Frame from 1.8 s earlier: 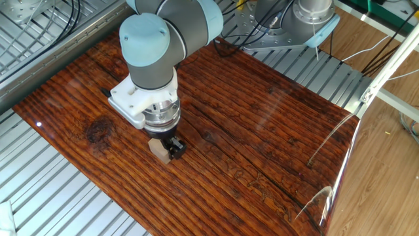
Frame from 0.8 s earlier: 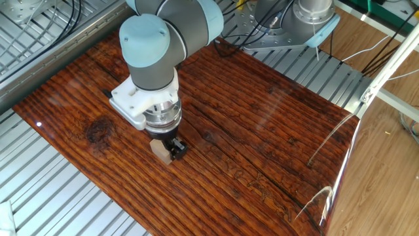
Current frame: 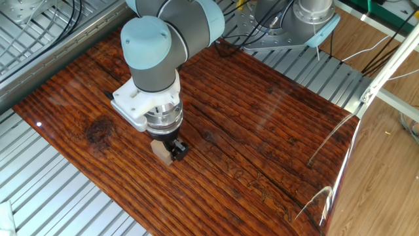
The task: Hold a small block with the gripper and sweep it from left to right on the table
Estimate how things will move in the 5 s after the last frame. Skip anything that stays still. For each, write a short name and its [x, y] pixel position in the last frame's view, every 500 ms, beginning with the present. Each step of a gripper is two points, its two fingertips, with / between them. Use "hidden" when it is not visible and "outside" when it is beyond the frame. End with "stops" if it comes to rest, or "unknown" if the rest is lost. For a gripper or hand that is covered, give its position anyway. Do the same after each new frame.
small wooden block: [168, 148] [169, 149] [170, 150] [171, 151] [171, 151] [171, 151] [171, 151] [171, 151] [173, 153] stops
gripper: [173, 156]/[173, 156] [174, 157]/[174, 157] [176, 159]/[175, 158] [177, 160]/[177, 160] [177, 160]/[176, 160] [177, 160]/[177, 160] [177, 160]/[177, 160] [177, 160]/[177, 160] [178, 161]/[178, 161] stops

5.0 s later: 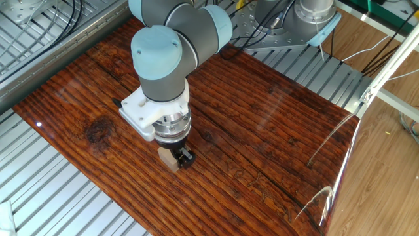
small wooden block: [175, 155] [175, 156] [176, 156] [177, 157] [179, 158] [180, 160] [181, 161] [182, 161] [182, 161] [184, 162] [185, 164]
gripper: [180, 164]/[180, 163] [181, 164]/[181, 164] [182, 165]/[181, 164] [183, 165]/[183, 165] [185, 166]/[185, 166] [186, 168]/[186, 168] [187, 170]/[187, 169] [188, 171]/[188, 170] [189, 171]/[189, 170] [189, 170]/[189, 170] [191, 173]/[191, 173]

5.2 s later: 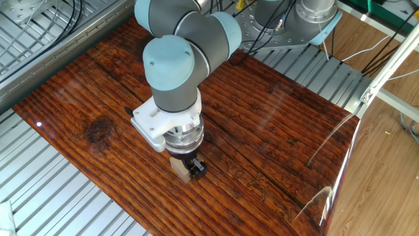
small wooden block: [186, 165] [187, 167] [188, 167] [189, 168] [190, 169] [191, 170] [193, 172] [195, 173] [198, 177] [203, 181] [198, 173]
gripper: [192, 174]/[192, 174] [194, 176]/[193, 175] [194, 176]/[194, 176] [195, 177]/[195, 176] [196, 177]/[196, 177] [197, 178]/[197, 178] [200, 180]/[199, 180] [202, 182]/[202, 182] [203, 183]/[202, 183] [206, 185]/[205, 185] [201, 177]/[200, 176]

